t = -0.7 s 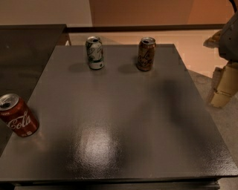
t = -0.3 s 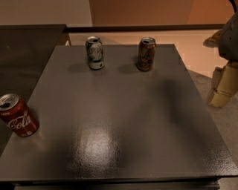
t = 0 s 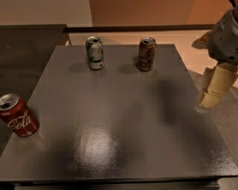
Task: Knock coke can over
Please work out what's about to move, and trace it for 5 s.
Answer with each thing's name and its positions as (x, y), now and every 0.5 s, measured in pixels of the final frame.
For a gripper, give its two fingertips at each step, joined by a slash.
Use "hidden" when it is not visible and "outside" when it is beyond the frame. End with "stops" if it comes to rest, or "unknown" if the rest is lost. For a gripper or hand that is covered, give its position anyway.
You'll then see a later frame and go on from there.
robot gripper: (201, 111)/(193, 45) (175, 118)/(167, 54) (147, 127)/(141, 66) (118, 132)/(118, 72) (91, 135)/(98, 76) (71, 137)/(81, 76) (53, 143)/(63, 79) (36, 149)/(48, 82) (21, 151)/(36, 83) (16, 149)/(31, 84) (12, 138)/(24, 91)

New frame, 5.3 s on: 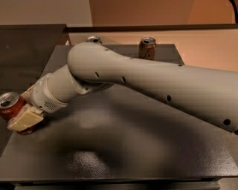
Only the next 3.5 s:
red coke can: (19, 114) (25, 107) (31, 100) (39, 96) (50, 97) (62, 98) (71, 107) (78, 120)
robot gripper: (10, 127)/(19, 99) (18, 120)/(25, 94) (27, 113)/(31, 88) (38, 109)/(39, 84) (52, 110)/(48, 84) (67, 111)/(57, 84) (79, 115)/(57, 81) (91, 121)/(52, 76)

